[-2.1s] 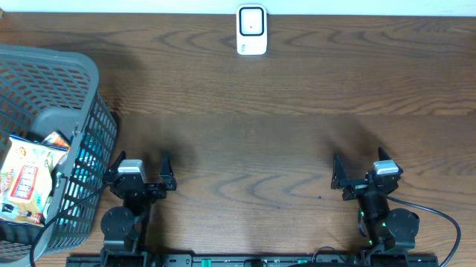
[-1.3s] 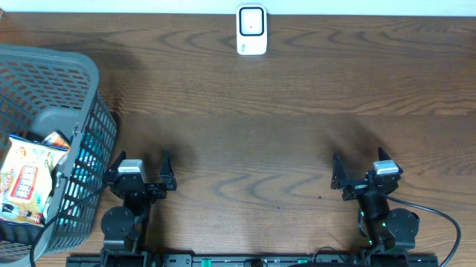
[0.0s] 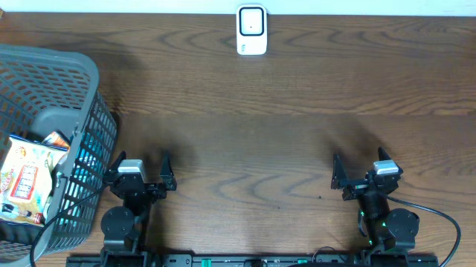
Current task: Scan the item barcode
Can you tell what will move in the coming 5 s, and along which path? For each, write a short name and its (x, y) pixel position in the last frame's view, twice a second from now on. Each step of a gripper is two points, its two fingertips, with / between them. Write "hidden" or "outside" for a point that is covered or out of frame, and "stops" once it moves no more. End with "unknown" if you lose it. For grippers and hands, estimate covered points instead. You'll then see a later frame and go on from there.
robot's left gripper: (126, 152)/(166, 152) (126, 152)/(166, 152) (126, 152)/(166, 152) (126, 152)/(166, 152) (126, 152)/(166, 152) (127, 152)/(166, 152) (153, 151)/(188, 160) (158, 134)/(192, 141) (162, 104)/(196, 103) (11, 109)/(42, 65) (14, 177)/(27, 133)

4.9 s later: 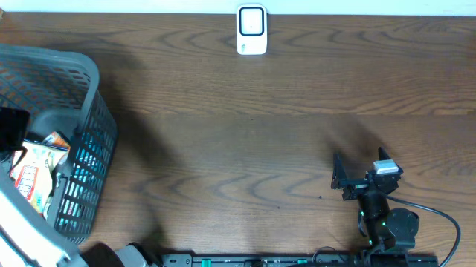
teal wipes packet: hidden hidden hidden hidden hidden (33, 191) (43, 119) (197, 141) (238, 148) (243, 149) (237, 145)
robot's left gripper: (6, 173)/(19, 126) (33, 191)/(54, 157) (54, 204)/(73, 175) (69, 196)/(71, 194) (55, 184)/(56, 183) (21, 168)/(22, 166) (52, 112)/(53, 111) (196, 95)/(198, 95) (236, 113)/(237, 112) (225, 129)/(258, 139) (234, 140)/(263, 153)

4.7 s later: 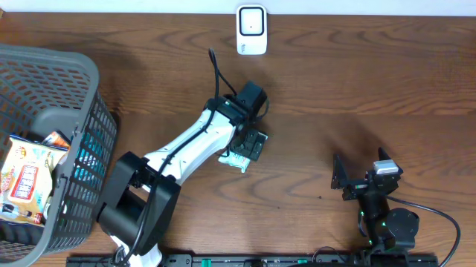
teal wipes packet: (243, 149) (232, 142) (221, 135) (214, 130) stops
robot's left gripper: (224, 138)/(255, 151) (235, 141)/(263, 155) (234, 143)/(251, 149) (196, 130)/(229, 130) (115, 93)/(160, 79) (14, 193)/(39, 150) (31, 229)/(44, 188) (51, 233)/(65, 197) (51, 227)/(63, 197) (54, 222)/(63, 201) (36, 202)/(42, 177)

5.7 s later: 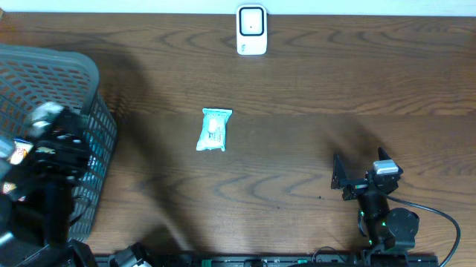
small dark green box: (45, 119) (174, 108) (236, 129) (243, 140) stops
robot's left gripper: (53, 124)/(69, 109) (169, 109)/(187, 100) (237, 131)/(257, 129) (228, 144)/(259, 141) (221, 128)/(257, 125) (137, 103)/(182, 95) outside/(21, 112) (17, 187)/(11, 146) (47, 192)/(34, 158) (51, 200)/(29, 170) (36, 188)/(34, 186)

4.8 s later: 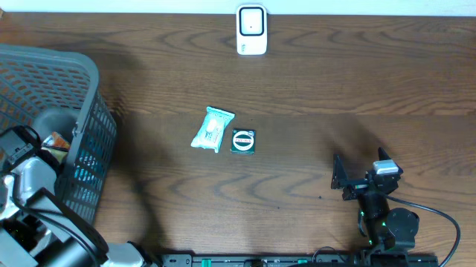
yellow snack bag: (29, 182) (30, 181) (138, 141) (247, 100) (273, 129) (269, 142) (271, 141) stops
robot's left gripper: (48, 202)/(29, 176) (32, 181)/(31, 180) (1, 111)/(0, 109) (239, 100)/(240, 100) (282, 131)/(282, 132) (273, 115)/(284, 123) (245, 99)/(280, 118) (207, 99)/(245, 113) (47, 97)/(90, 74) (34, 148)/(51, 120) (48, 163)/(63, 139)

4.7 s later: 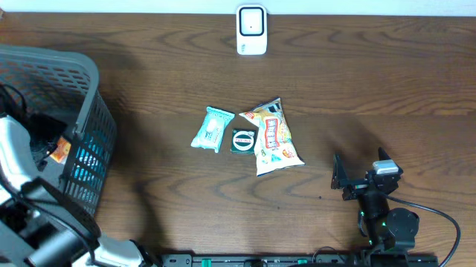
small orange pack: (57, 147) (57, 147) hidden hidden hidden (119, 85) (172, 108) (185, 125) (186, 127) stops
robot's left gripper: (44, 159)/(59, 134) (45, 164)/(60, 141) (55, 160)/(62, 147) (59, 157)/(60, 155) (15, 126)/(16, 124) (138, 89)/(140, 88) (173, 110)/(174, 109) (172, 129)/(188, 127) (175, 107)/(177, 107) (181, 126)/(182, 126) (162, 124)/(195, 118)

